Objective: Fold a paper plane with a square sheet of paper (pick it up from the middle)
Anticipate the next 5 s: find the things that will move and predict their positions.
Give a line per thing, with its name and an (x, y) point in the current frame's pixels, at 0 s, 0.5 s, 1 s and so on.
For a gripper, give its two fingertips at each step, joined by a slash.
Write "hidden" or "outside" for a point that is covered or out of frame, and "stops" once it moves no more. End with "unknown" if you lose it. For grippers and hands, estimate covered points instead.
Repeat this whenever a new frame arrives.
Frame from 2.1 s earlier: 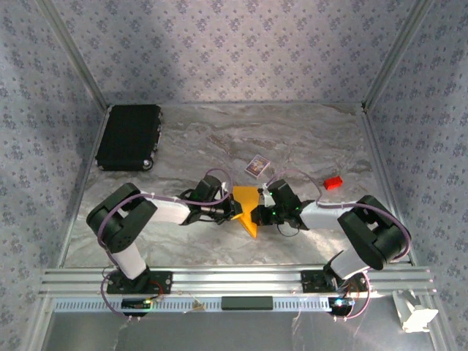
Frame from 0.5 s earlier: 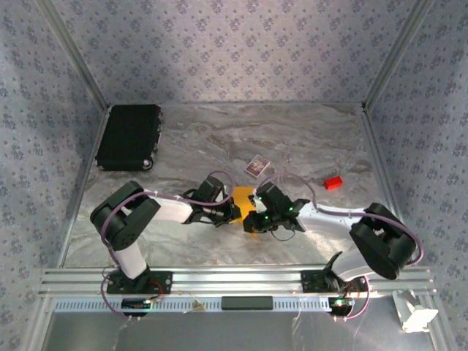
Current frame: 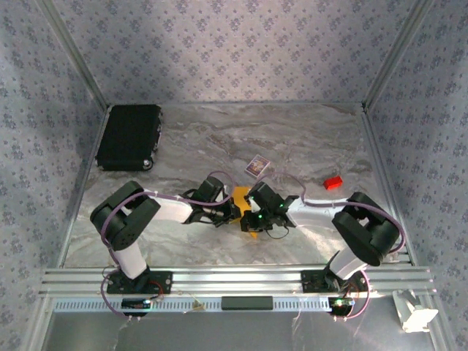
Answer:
robot's left gripper: (241, 217)/(241, 217) (241, 217)/(241, 217) (242, 217)/(242, 217) (242, 217)/(242, 217) (242, 217)/(242, 217) (241, 217)/(241, 217) (241, 217)/(241, 217) (241, 211)/(242, 211) (244, 216)/(244, 216) (239, 213)/(239, 212) (232, 207)/(232, 207)
robot's right gripper: (242, 228)/(242, 228) (246, 231)/(247, 231) (253, 237)/(255, 237) (251, 230)/(251, 230) (245, 231)/(246, 231) (257, 240)/(258, 240) (244, 227)/(245, 227) stops

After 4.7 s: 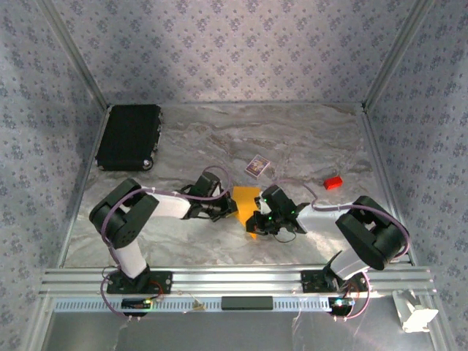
robot's left gripper: (237, 210)/(237, 210) (229, 203)/(229, 203) (238, 207)/(238, 207) (238, 210)/(238, 210) (238, 210)/(238, 210) (238, 210)/(238, 210) (236, 209)/(236, 209) (234, 210)/(234, 210) stops
robot's right gripper: (246, 230)/(246, 230) (246, 230)/(246, 230) (246, 230)/(246, 230) (242, 223)/(242, 223) (240, 222)/(240, 222) (238, 220)/(239, 220) (238, 222)/(240, 222) (259, 239)/(262, 239) (252, 221)/(254, 222) (248, 232)/(250, 233) (264, 232)/(269, 233)

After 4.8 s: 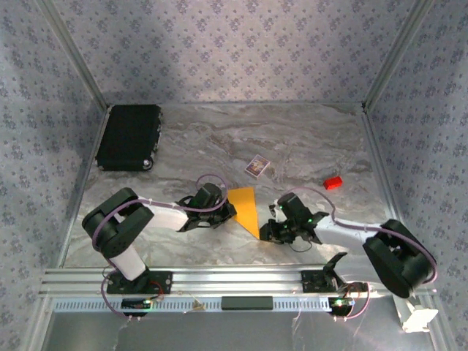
robot's left gripper: (235, 213)/(235, 213) (229, 210)/(234, 207) (202, 199)/(216, 195) (199, 208)/(213, 202) (211, 209)/(221, 204) (216, 211)/(226, 204) (221, 206)/(230, 199) (228, 203)/(236, 198) (232, 201)/(232, 201) (225, 201)/(225, 201) (233, 199)/(234, 198)
robot's right gripper: (259, 237)/(261, 238) (262, 220)/(274, 223) (260, 213)/(273, 213) (256, 213)/(266, 214) (253, 213)/(257, 214) (254, 213)/(255, 213) (256, 212)/(256, 213) (257, 212)/(258, 213) (260, 208)/(265, 210) (256, 211)/(273, 208) (245, 225)/(254, 217)

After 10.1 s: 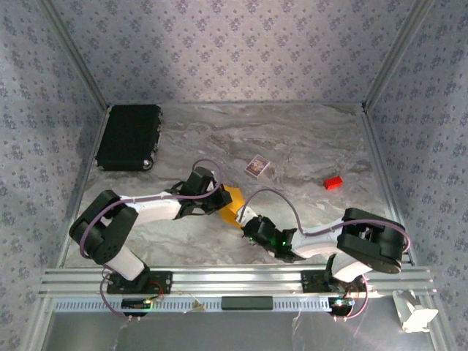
robot's left gripper: (231, 200)/(231, 200) (231, 201)/(231, 201) (230, 200)/(230, 200) (215, 200)/(227, 192) (200, 199)/(213, 189) (204, 205)/(217, 195) (215, 201)/(226, 193) (221, 201)/(221, 201) (222, 201)/(222, 201) (222, 201)/(222, 201) (219, 202)/(225, 198)

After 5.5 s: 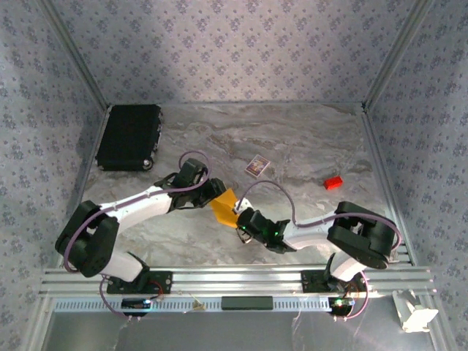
robot's left gripper: (214, 197)/(223, 191) (216, 195)/(220, 192) (223, 198)/(224, 197) (233, 202)/(233, 201) (233, 203)/(234, 202) (235, 202)/(236, 201) (237, 202)/(238, 202) stops

